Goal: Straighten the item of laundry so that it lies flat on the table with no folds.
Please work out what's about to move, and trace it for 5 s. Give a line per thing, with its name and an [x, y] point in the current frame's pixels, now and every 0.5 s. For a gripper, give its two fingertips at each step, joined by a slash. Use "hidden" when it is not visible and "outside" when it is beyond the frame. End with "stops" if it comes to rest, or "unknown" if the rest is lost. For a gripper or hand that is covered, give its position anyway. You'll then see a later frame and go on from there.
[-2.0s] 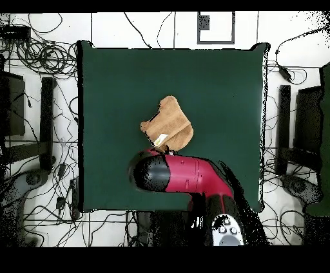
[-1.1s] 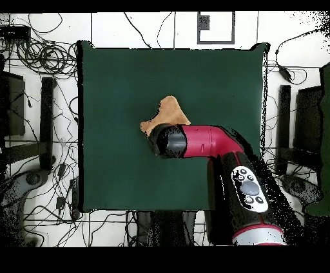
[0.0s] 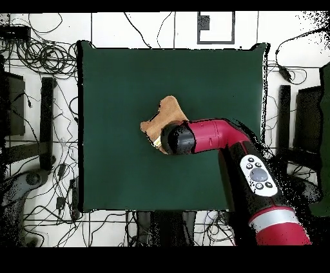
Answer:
tan towel: [169, 126] [169, 126] [169, 126] [169, 126] [169, 126] [168, 127] [168, 127] [168, 127] [166, 125] [163, 121] [158, 120]
gripper: [172, 128]/[182, 125] [173, 127]/[182, 123] [170, 123]/[180, 120] [172, 125]/[182, 121] [172, 127]/[181, 123] [170, 131]/[179, 127] [173, 130]/[174, 129] [174, 129]/[174, 129] [171, 125]/[171, 125] [152, 119]/[152, 119] [135, 121]/[135, 121]

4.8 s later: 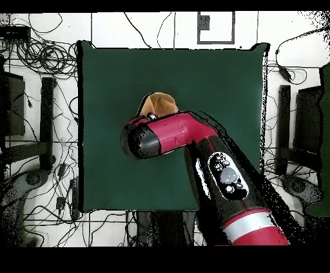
tan towel: [159, 120] [156, 120] [156, 121] [155, 120] [152, 116] [151, 114] [151, 112] stops
gripper: [144, 119]/[144, 119] [131, 125]/[131, 125] [134, 129]/[134, 129] [136, 123]/[136, 123] [131, 115]/[131, 115] [130, 113]/[131, 113] [126, 113]/[135, 108] [135, 106]/[146, 102] [147, 108]/[158, 104] [155, 111]/[166, 108] [158, 113]/[169, 110]

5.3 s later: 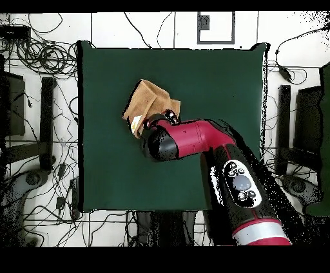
tan towel: [151, 111] [151, 111] [151, 111] [151, 113] [152, 114] [152, 116] [152, 117] [152, 117] [152, 118] [161, 126] [175, 140]
gripper: [157, 115]/[167, 111] [152, 121]/[162, 117] [148, 130]/[157, 126] [148, 141]/[157, 136] [152, 144]/[161, 139] [152, 147]/[161, 142] [151, 147]/[159, 141] [154, 144]/[154, 144] [156, 145]/[156, 145] [167, 151]/[167, 151] [191, 162]/[191, 162]

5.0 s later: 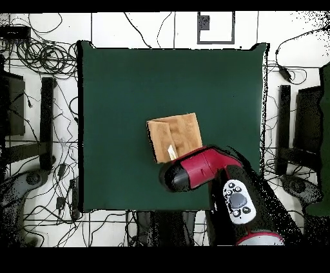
tan towel: [175, 140] [183, 143] [185, 142] [179, 139] [173, 136] [170, 136] stops
gripper: [196, 163]/[196, 163] [207, 161]/[207, 161] [205, 159]/[213, 154] [196, 156]/[204, 151] [183, 153]/[192, 148] [180, 155]/[189, 150] [183, 157]/[192, 151] [180, 157]/[189, 152] [168, 158]/[176, 152] [156, 160]/[164, 155] [153, 161]/[161, 156]

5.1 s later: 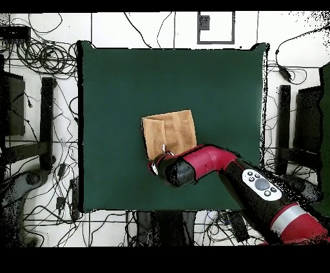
tan towel: [170, 138] [170, 138] [170, 139] [171, 139] [170, 139] [168, 141] [174, 140] [181, 139] [180, 142] [175, 148] [171, 155]
gripper: [153, 161]/[161, 156] [156, 159]/[160, 157] [158, 158]/[158, 158] [159, 157]/[159, 157] [158, 153]/[158, 153] [150, 156]/[150, 156] [168, 153]/[168, 153] [187, 153]/[187, 153] [180, 157]/[181, 157] [168, 165]/[168, 165] [164, 177]/[164, 177]

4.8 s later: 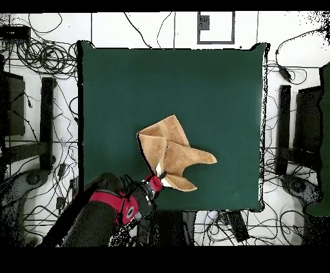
tan towel: [172, 152] [169, 158] [167, 160] [163, 159] stops
gripper: [165, 173]/[165, 173] [162, 183]/[162, 183] [153, 183]/[153, 183] [142, 179]/[144, 179] [131, 178]/[140, 179] [123, 175]/[132, 177] [116, 167]/[126, 170] [116, 159]/[127, 162] [139, 155]/[150, 157] [152, 156]/[162, 157] [153, 159]/[162, 159]

